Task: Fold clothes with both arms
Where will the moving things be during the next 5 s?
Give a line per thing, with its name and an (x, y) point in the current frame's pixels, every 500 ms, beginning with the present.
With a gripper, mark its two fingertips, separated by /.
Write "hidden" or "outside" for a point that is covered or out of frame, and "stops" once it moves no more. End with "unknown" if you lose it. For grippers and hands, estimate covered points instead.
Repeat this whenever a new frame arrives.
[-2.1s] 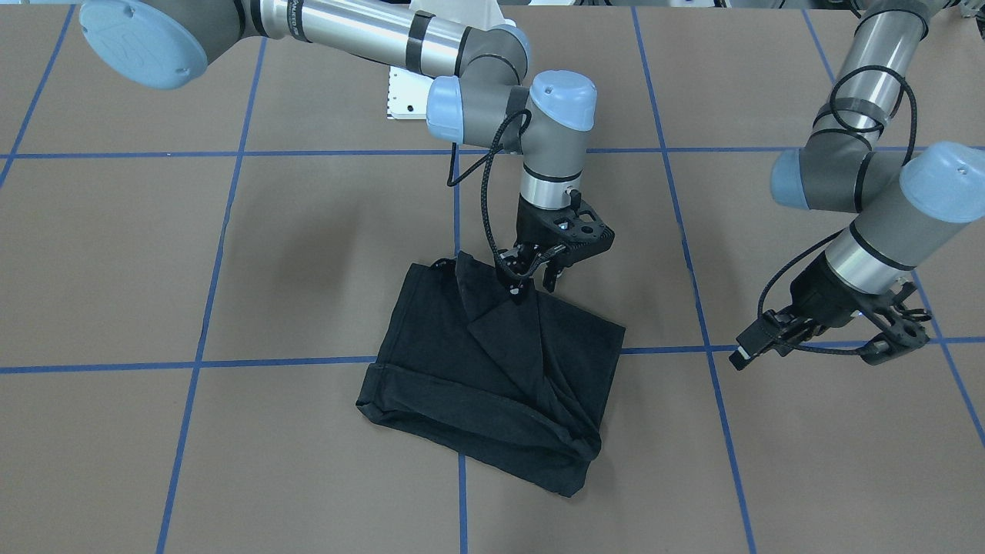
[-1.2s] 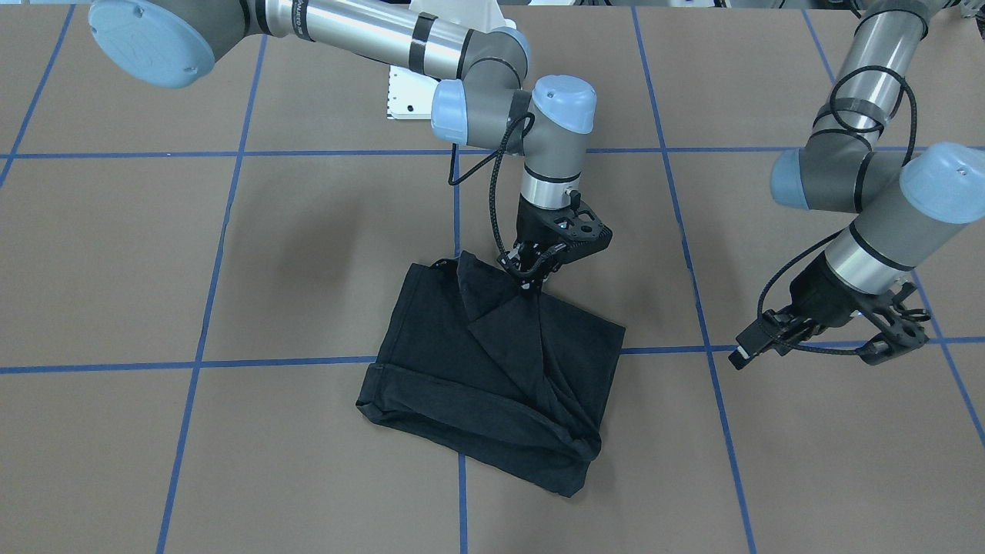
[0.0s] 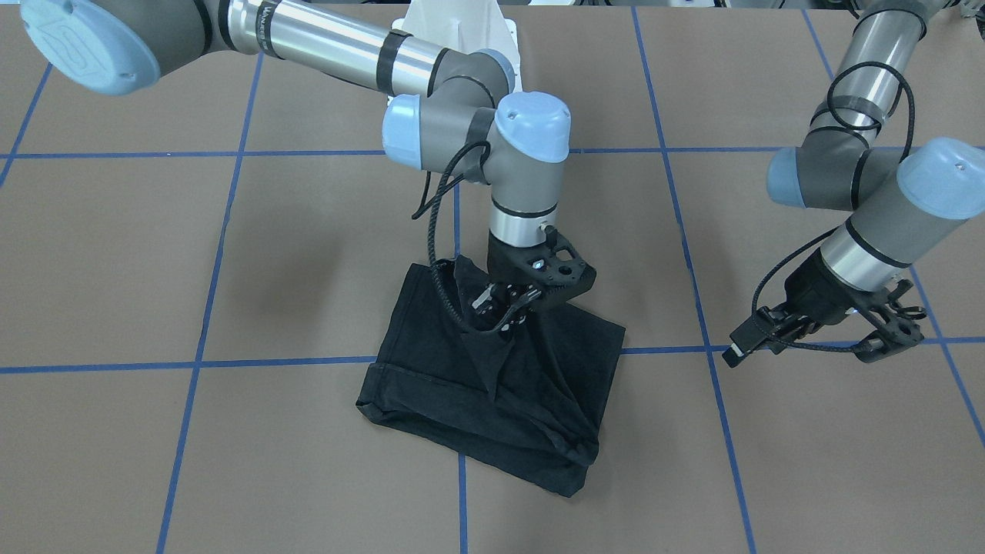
black shirt: (494, 374) (494, 380) (474, 390) (467, 393) stops
robot's left gripper: (769, 349)/(728, 361) (759, 334)/(716, 347) (754, 332)/(711, 345) (754, 333)/(711, 345) (756, 331)/(712, 341) (807, 320)/(756, 319) (924, 307)/(863, 298) outside/(963, 282) outside outside outside
robot's right gripper: (504, 340)/(503, 340) (428, 386)/(427, 386) (376, 413)/(375, 414) (372, 416)/(358, 424) (361, 413)/(301, 443) (207, 411)/(129, 440) (50, 366)/outside outside outside outside outside

